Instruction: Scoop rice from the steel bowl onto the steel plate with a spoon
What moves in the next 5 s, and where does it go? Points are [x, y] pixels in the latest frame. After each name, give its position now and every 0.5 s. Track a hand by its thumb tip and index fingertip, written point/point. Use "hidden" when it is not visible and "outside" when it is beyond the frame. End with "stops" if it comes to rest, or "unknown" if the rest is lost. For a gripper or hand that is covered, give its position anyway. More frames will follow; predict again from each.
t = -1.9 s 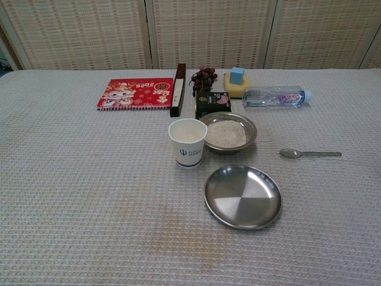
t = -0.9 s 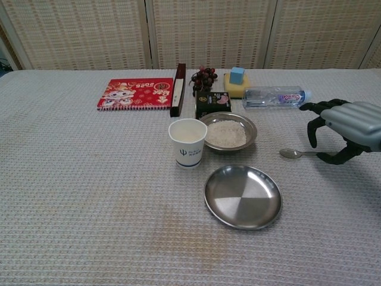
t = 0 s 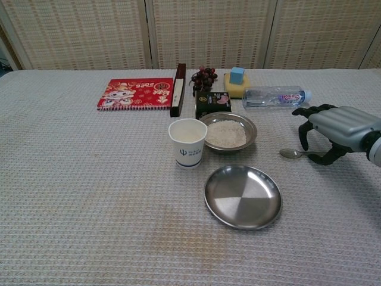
clear plastic spoon: [310, 154] [311, 155] [312, 155] [312, 155] [312, 153] [312, 148] [310, 143] [308, 129] [286, 101] [258, 104] [246, 120]
five-fingered robot hand: [309, 156]/[306, 149] [311, 158]/[308, 152] [311, 159]/[309, 153] [311, 159]/[309, 153] [311, 156]/[309, 150] [310, 152]/[309, 145] [308, 147]/[307, 140] [306, 133]/[305, 126] [285, 105]/[283, 98] [260, 107]/[256, 101] [248, 123]/[244, 117]

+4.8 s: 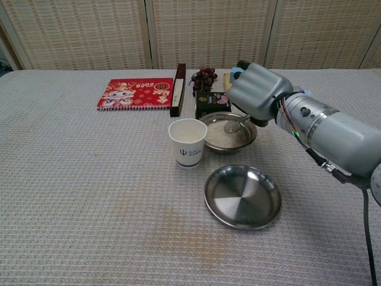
clear plastic spoon: [248, 116] [243, 125] [245, 124] [256, 125] [247, 114] [217, 108] [207, 111] [201, 111] [199, 102] [237, 102] [257, 161]
five-fingered robot hand: [251, 119]/[247, 113] [243, 129]/[240, 123] [243, 128]/[241, 121] [254, 129]/[252, 122] [246, 118]/[245, 111] [216, 111]/[213, 105] [208, 114]/[204, 108] [205, 114]/[198, 108] [201, 107]/[195, 100] [236, 107]/[233, 98] [253, 166]/[251, 157]

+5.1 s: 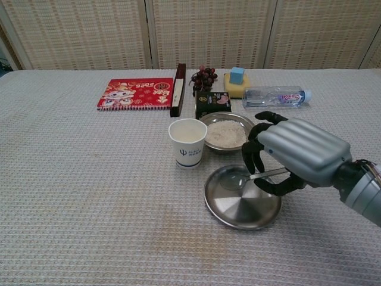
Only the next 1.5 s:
clear plastic spoon: [260, 175] [246, 195] stops
five-fingered robot hand: [255, 181]/[252, 172] [245, 201]/[242, 192] [260, 189]/[252, 172] outside

